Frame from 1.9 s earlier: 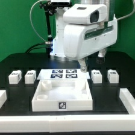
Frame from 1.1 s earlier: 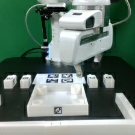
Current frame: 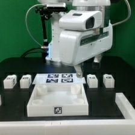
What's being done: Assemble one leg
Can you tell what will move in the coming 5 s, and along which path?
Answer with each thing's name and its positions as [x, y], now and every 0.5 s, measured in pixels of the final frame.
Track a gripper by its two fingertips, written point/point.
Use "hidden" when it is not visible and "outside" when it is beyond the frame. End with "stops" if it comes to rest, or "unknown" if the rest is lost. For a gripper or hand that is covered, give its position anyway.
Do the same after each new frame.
white square tabletop: [58, 100] [58, 100] [58, 100] [58, 102] [58, 103] [62, 106] [85, 109] [92, 110] stops
robot gripper: [80, 77]/[96, 68] [62, 84]/[67, 74] [57, 93]/[57, 82] [57, 94]/[57, 88] [56, 93]/[56, 90] [59, 95]/[59, 92] [82, 98]/[81, 94] [89, 99]/[88, 95] [90, 97]/[88, 91] [89, 93]/[87, 85] [90, 89]/[90, 78]

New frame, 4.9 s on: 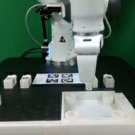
white table leg with markers: [109, 81] [109, 81] [109, 81] [109, 81] [109, 81] [109, 81] [110, 81] [110, 80] [111, 76] [113, 64] [111, 46]
robot gripper: [89, 90]/[86, 79] [95, 82]/[105, 74] [102, 73]/[124, 68] [98, 74]/[123, 71] [99, 76]/[123, 74] [100, 81]/[124, 79] [104, 82]/[119, 81] [106, 81]/[116, 80] [106, 77]/[116, 76] [108, 64]/[120, 63] [104, 43]/[119, 41]

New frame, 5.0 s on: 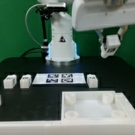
white table leg with markers: [111, 46] [116, 49] [114, 67] [117, 80] [119, 93] [120, 101] stops
robot gripper: [104, 43]/[119, 41] [107, 42]/[124, 39] [104, 60]/[122, 55] [106, 73]/[124, 68] [108, 86]/[126, 82] [108, 94]/[129, 89] [104, 96]/[133, 89] [104, 94]/[134, 87] [104, 95]/[134, 87] [104, 99]/[134, 93] [107, 98]/[130, 97]

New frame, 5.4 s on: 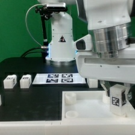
robot gripper: [110, 96]/[126, 100] [113, 94]/[121, 101] [107, 97]/[134, 100] [108, 96]/[131, 101] [109, 96]/[127, 101] [111, 95]/[123, 102] [112, 95]/[126, 102] [106, 97]/[134, 100] [107, 101]/[134, 98] [110, 99]/[128, 101] [111, 96]/[124, 105]

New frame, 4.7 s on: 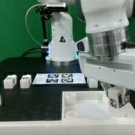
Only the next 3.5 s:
robot gripper: [109, 96]/[124, 103] [112, 96]/[124, 106] [105, 96]/[134, 101] [104, 103]/[134, 99] [108, 100]/[131, 101] [111, 97]/[126, 104] [116, 97]/[122, 107] [116, 95]/[120, 111]

